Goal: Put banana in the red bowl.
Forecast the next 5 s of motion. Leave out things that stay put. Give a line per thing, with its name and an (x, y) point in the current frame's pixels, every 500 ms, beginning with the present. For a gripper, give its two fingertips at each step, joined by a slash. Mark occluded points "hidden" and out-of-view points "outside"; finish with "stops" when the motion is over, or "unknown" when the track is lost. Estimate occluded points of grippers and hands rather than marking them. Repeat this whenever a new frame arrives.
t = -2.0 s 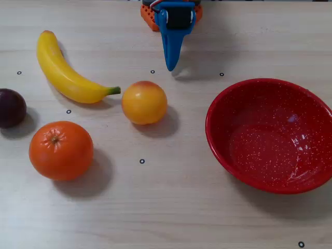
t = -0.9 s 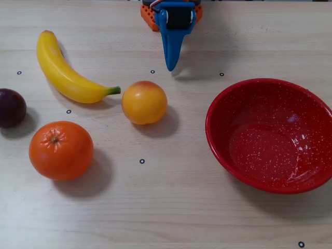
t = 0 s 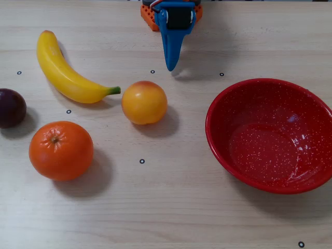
blue robot gripper: (171, 71)/(171, 68) (169, 71)/(169, 68) (157, 58)/(157, 56) (125, 47)/(126, 45) (91, 35)/(98, 29) (61, 53)/(82, 30) (54, 76)/(78, 45) (49, 87)/(75, 53) (58, 99)/(81, 64) (58, 99)/(75, 70) (63, 93)/(76, 70)

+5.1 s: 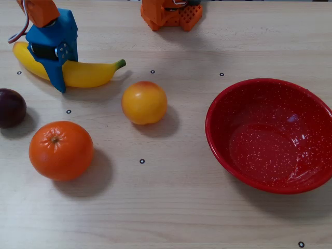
yellow banana: (66, 68) (71, 64) (59, 48) (61, 37) (98, 45) (161, 64) (237, 86) (273, 99) (277, 108) (274, 111) (284, 111)
blue robot gripper: (63, 92)/(76, 70) (70, 87)/(80, 65) (60, 73)/(71, 51) (73, 64)/(76, 43) (130, 69)/(117, 50) (205, 76)/(178, 60) (277, 84)/(237, 72) (308, 94)/(267, 87) (307, 106)/(268, 99) (302, 106)/(260, 103) (308, 99)/(260, 97)

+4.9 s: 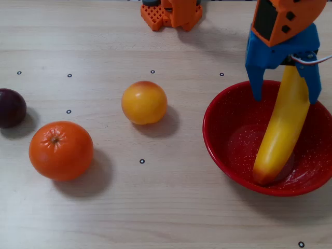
yellow banana: (285, 112) (283, 111) (283, 110) (284, 109) (282, 109) (279, 109) stops
blue robot gripper: (313, 103)/(258, 100) (290, 83)/(264, 84) (257, 64)/(250, 66) (210, 50)/(207, 52) (176, 54)/(174, 54) (152, 60)/(151, 58) (163, 68)/(163, 66) (170, 73)/(170, 70) stops

